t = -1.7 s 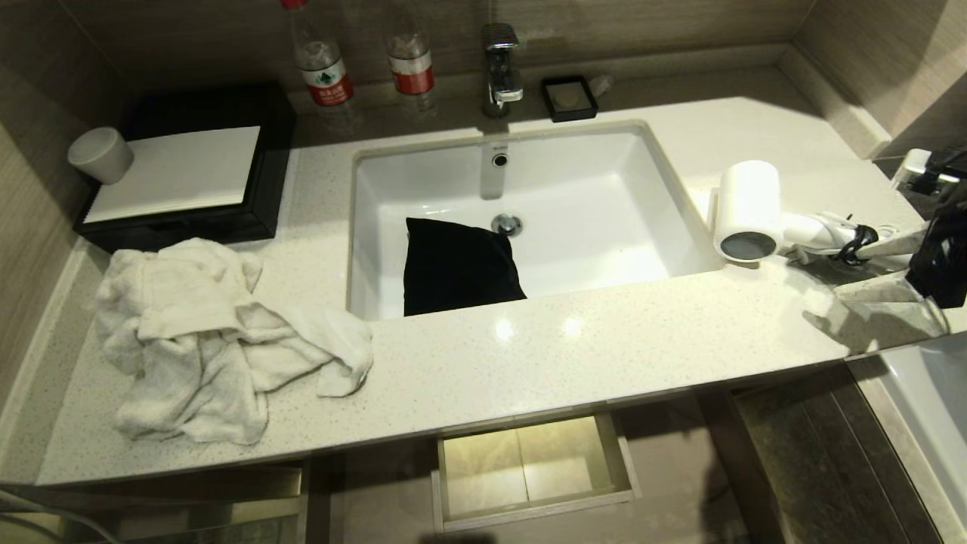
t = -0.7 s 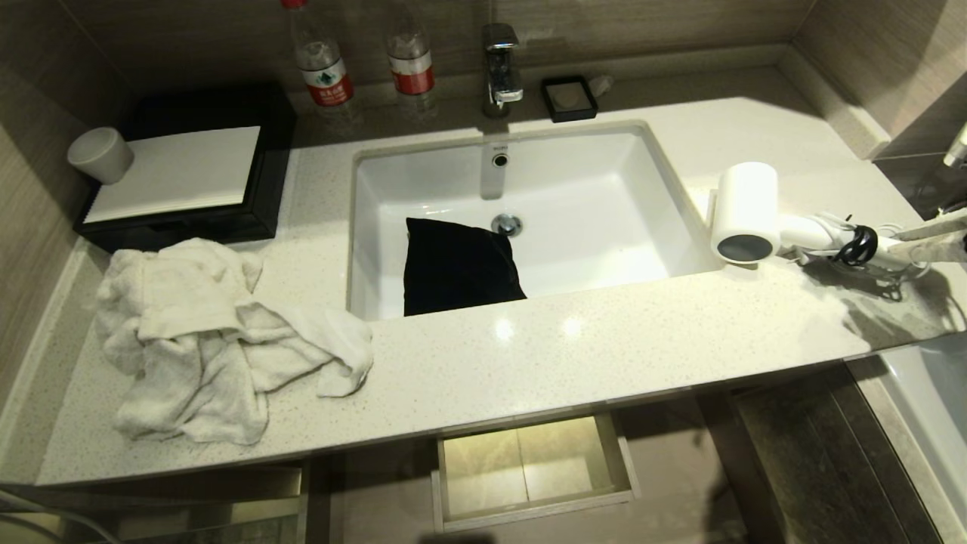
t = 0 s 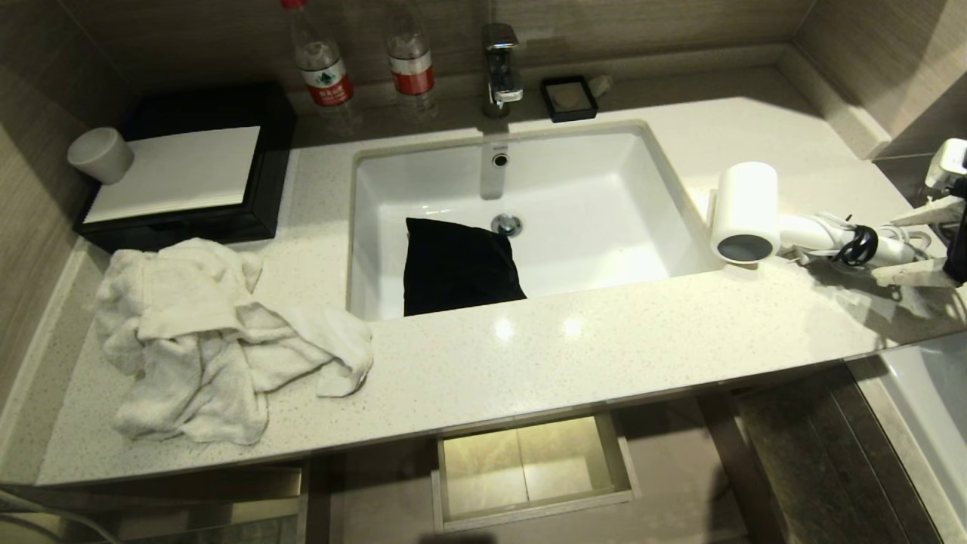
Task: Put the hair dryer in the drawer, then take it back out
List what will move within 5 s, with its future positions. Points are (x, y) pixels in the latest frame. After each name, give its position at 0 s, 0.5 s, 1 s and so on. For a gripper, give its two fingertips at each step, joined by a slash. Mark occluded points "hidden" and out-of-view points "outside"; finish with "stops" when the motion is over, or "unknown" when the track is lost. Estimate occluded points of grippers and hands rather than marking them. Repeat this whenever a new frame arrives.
white hair dryer: (792, 227) (792, 227) (792, 227) (792, 227) (799, 220) (809, 212) (847, 214) (885, 229) (904, 270) (904, 304) (904, 337)
light wooden drawer: (536, 491) (536, 491) (536, 491) (536, 491) (536, 491) (536, 491) (536, 491) (536, 491) (536, 485) (535, 463) (533, 441)
robot's right gripper: (876, 277)/(895, 224) (857, 281)/(875, 221) (841, 284)/(859, 224) (834, 288)/(850, 229) (840, 273)/(847, 248) (867, 263)/(877, 240) (917, 279)/(937, 261) outside outside outside outside

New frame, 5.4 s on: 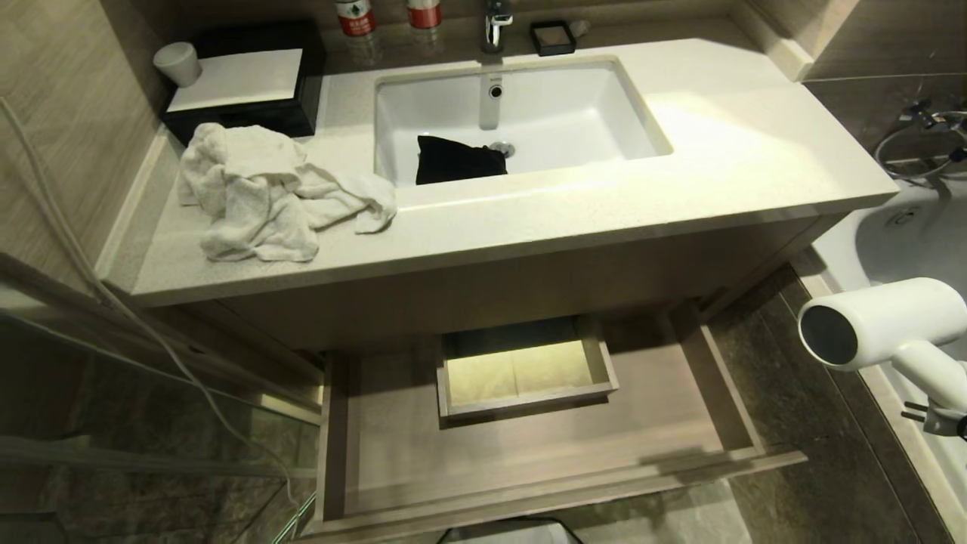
white hair dryer: (904, 343) (902, 355) (899, 370) (897, 380) (897, 383) (897, 385) (896, 390) (891, 399) (884, 416) (882, 423) (855, 384)
light wooden drawer: (532, 419) (532, 411) (533, 410) (533, 407) (534, 403) (535, 398) (536, 395) (537, 390) (539, 384) stops
robot's right gripper: outside outside outside outside outside outside outside outside outside outside (911, 459)/(940, 452)

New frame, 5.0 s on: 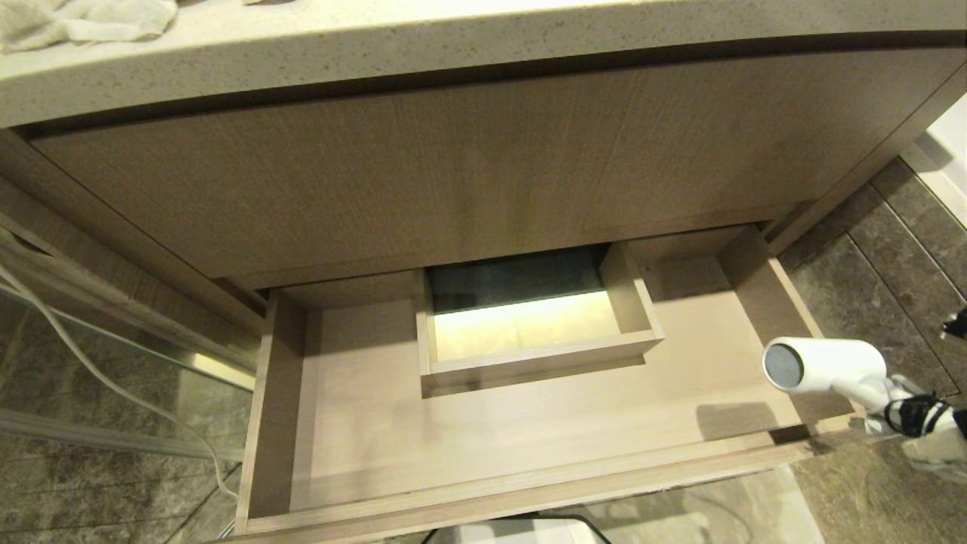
white hair dryer: (855, 384) (796, 320) (757, 305) (738, 311) (722, 323) stops
robot's right gripper: (911, 459)/(940, 452) (823, 361)/(844, 355) (777, 343)/(795, 336) (752, 344)/(770, 337) (736, 353)/(765, 340) (744, 347)/(785, 331) (801, 374)/(823, 365) (842, 448)/(843, 447) (838, 457)/(840, 456) (835, 414)/(837, 413) (856, 410)/(858, 410)

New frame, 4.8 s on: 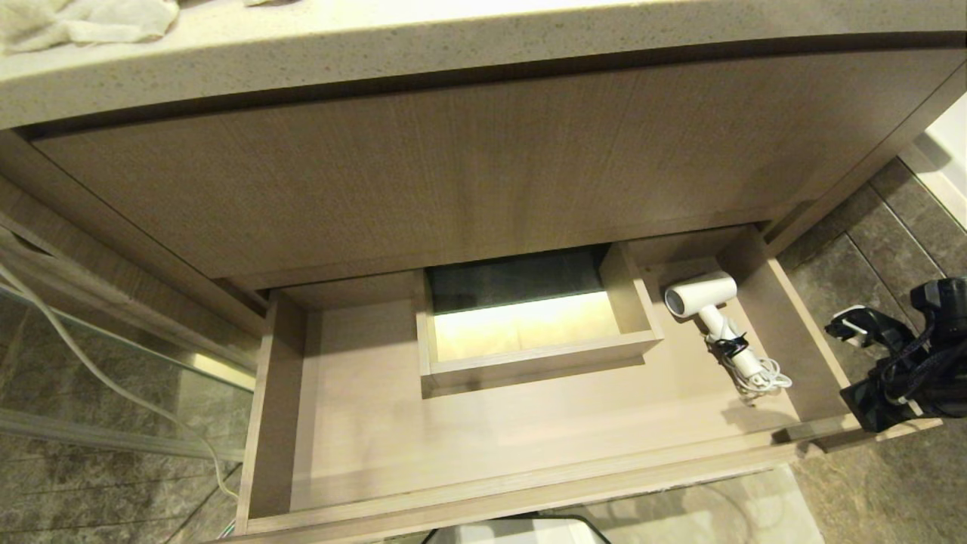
white hair dryer: (719, 325) (719, 325) (719, 325) (719, 324) (718, 321) (705, 295) (689, 263) (686, 257) (689, 262) (697, 279) (701, 288)
light wooden drawer: (541, 382) (541, 382) (541, 382) (541, 382) (540, 379) (536, 350) (530, 316) (529, 310) (530, 315) (532, 332) (535, 341)
robot's right gripper: (846, 404)/(847, 403) (871, 456)/(872, 455) (874, 500)/(876, 499) (849, 486)/(850, 485) (834, 468)/(836, 467) (830, 374)/(832, 373) (805, 311)/(806, 311) (810, 299)/(812, 299) (809, 369)/(810, 369) (803, 390)/(805, 390) (802, 393)/(804, 392)

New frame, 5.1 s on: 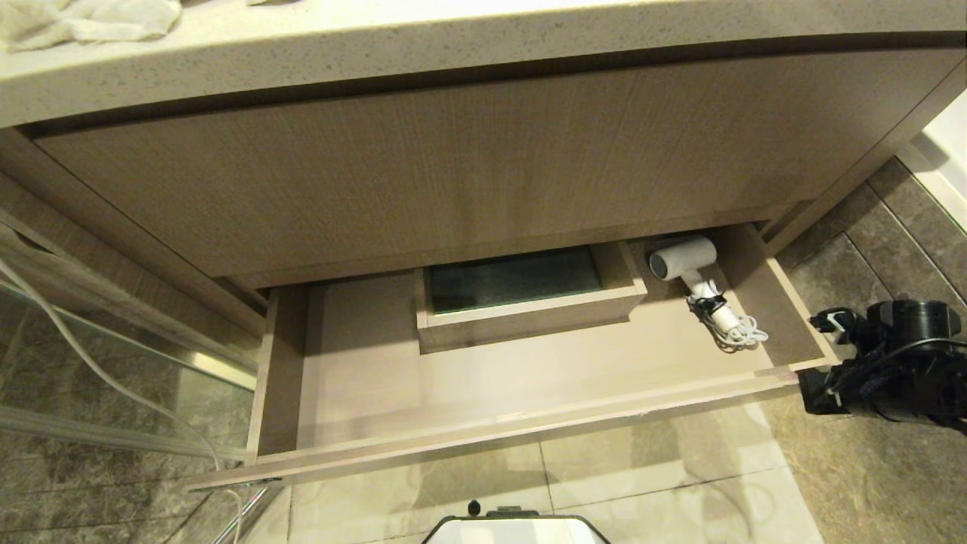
white hair dryer: (701, 289) (672, 233) hidden hidden hidden hidden hidden hidden hidden hidden hidden
light wooden drawer: (535, 342) (524, 286) (520, 261) stops
robot's right gripper: (801, 387)/(803, 386) (786, 314)/(787, 314) (798, 321)/(800, 321) (880, 336)/(882, 336) outside outside outside outside outside outside outside

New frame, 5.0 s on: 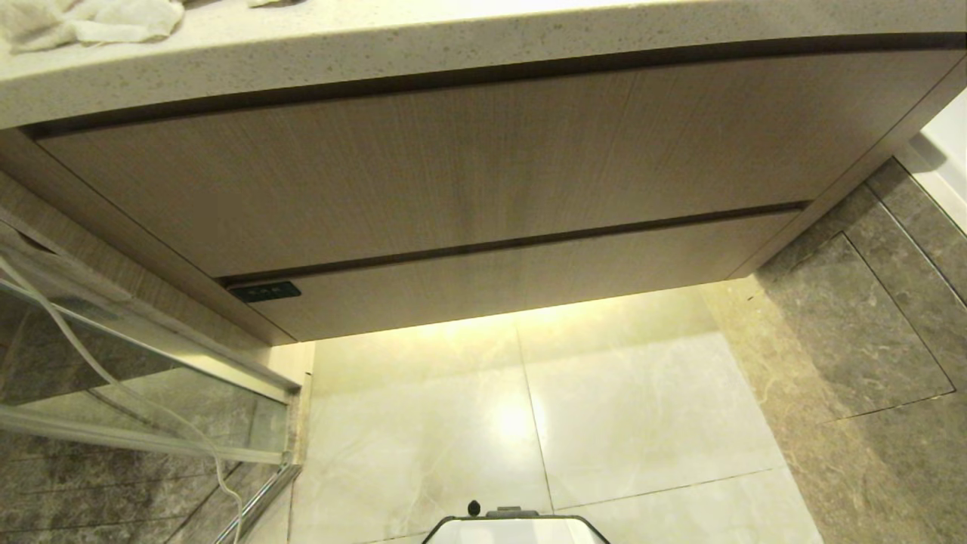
robot's right gripper: outside (901, 417)/(903, 416) (669, 367)/(682, 355) (655, 380)/(667, 333) (651, 335)/(660, 274) (633, 331)/(641, 267) (621, 311)/(633, 249) (618, 301)/(632, 240) (617, 296)/(633, 236) (615, 292)/(632, 234) (613, 282)/(632, 225)

